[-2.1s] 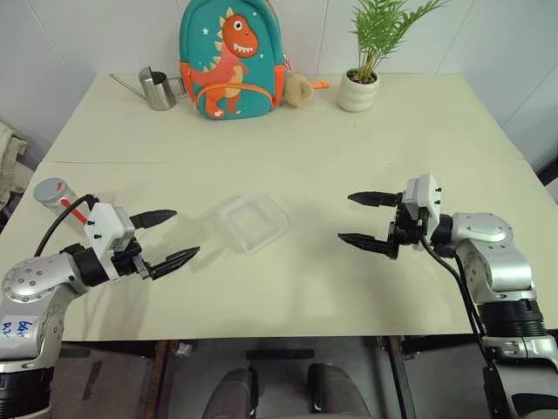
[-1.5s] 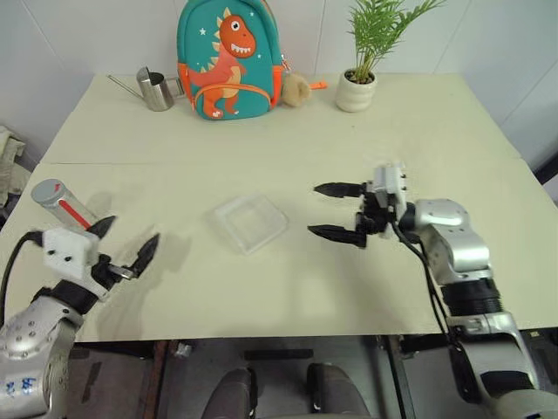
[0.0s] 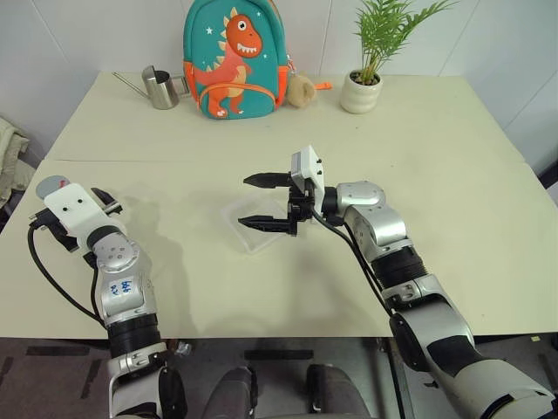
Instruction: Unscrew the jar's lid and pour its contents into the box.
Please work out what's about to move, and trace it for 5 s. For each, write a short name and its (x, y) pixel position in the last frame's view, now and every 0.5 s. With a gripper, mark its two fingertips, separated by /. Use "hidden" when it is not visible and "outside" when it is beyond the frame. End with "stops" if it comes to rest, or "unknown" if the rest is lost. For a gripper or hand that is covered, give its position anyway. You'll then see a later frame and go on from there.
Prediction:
silver jar with red stripe: (75, 208) (72, 209) (71, 210) (140, 201) (212, 194) (241, 194) (243, 195) (248, 203) (252, 217) (247, 214) (243, 210)
grey lid with red mark: (54, 189) hidden (50, 190) (128, 176) (206, 167) (237, 167) (239, 167) (244, 176) (249, 191) (244, 187) (238, 182)
left gripper: (49, 206)/(92, 188) (38, 201)/(78, 182) (47, 204)/(77, 192) (131, 186)/(155, 191) (212, 174)/(232, 193) (241, 175)/(259, 196) (244, 175)/(262, 197) (251, 182)/(269, 206) (258, 196)/(274, 224) (253, 193)/(269, 219) (247, 190)/(264, 214)
right gripper: (242, 181)/(237, 220) (247, 176)/(240, 215) (252, 181)/(244, 217) (270, 167)/(259, 204) (267, 150)/(252, 187) (241, 142)/(222, 179) (236, 146)/(222, 180) (233, 157)/(232, 190) (233, 162)/(247, 205) (227, 155)/(236, 200) (222, 148)/(226, 196)

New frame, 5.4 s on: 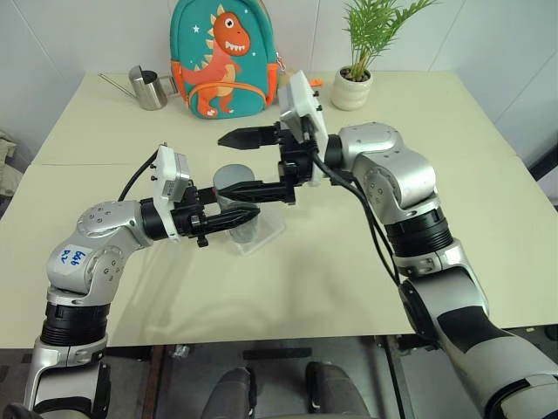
right gripper: (217, 142)/(217, 192) (223, 146)/(223, 194) (217, 150)/(215, 197) (212, 154)/(210, 200) (215, 151)/(213, 198) (218, 149)/(216, 196) (214, 147)/(215, 195) (229, 141)/(229, 187) (243, 134)/(244, 179) (219, 152)/(219, 198) (208, 156)/(207, 203)

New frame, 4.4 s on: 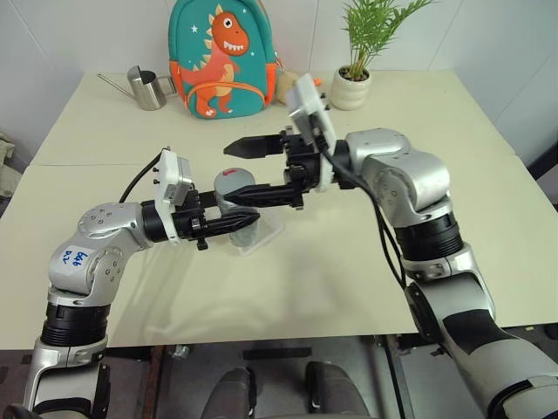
silver jar with red stripe: (240, 211) (240, 211) (239, 210) (239, 211) (239, 211) (239, 210) (228, 210) (219, 203) (214, 174) (218, 159) (233, 158)
grey lid with red mark: (235, 183) (235, 183) (234, 182) (233, 182) (233, 182) (231, 172) (323, 159) (350, 205) (355, 206) (358, 205) (362, 207)
left gripper: (244, 191)/(261, 215) (244, 191)/(261, 215) (243, 190)/(260, 214) (243, 190)/(260, 214) (243, 190)/(260, 214) (243, 189)/(261, 213) (234, 192)/(250, 215) (224, 186)/(241, 207) (219, 163)/(234, 185) (223, 161)/(234, 153) (241, 159)/(253, 155)
right gripper: (223, 151)/(223, 197) (204, 156)/(203, 203) (224, 156)/(224, 201) (220, 159)/(220, 199) (217, 162)/(217, 197) (213, 155)/(214, 182) (316, 145)/(305, 159) (353, 189)/(332, 203) (339, 194)/(326, 221) (331, 197)/(321, 232) (326, 197)/(314, 229)

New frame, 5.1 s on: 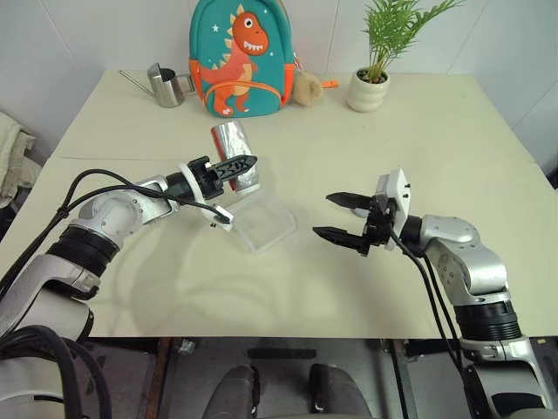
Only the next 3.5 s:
silver jar with red stripe: (235, 157) (250, 171) (235, 160) (169, 158) (107, 183) (100, 197) (95, 204) (94, 204)
grey lid with red mark: (363, 207) (361, 206) (358, 205) (354, 205) stops
small brown capsule: hidden hidden (253, 231) (255, 242) (255, 243) (253, 244) stops
small brown capsule: hidden hidden (254, 217) (240, 231) (240, 232) (238, 234) stops
left gripper: (244, 157)/(257, 158) (262, 175)/(271, 179) (243, 159)/(255, 164) (160, 145)/(187, 160) (87, 179)/(124, 175) (75, 203)/(120, 202) (94, 224)/(133, 241) (118, 230)/(148, 263)
right gripper: (325, 197)/(312, 229) (321, 198)/(307, 229) (315, 201)/(303, 230) (316, 202)/(305, 232) (317, 192)/(306, 226) (314, 191)/(304, 225) (316, 190)/(307, 227) (320, 190)/(311, 229)

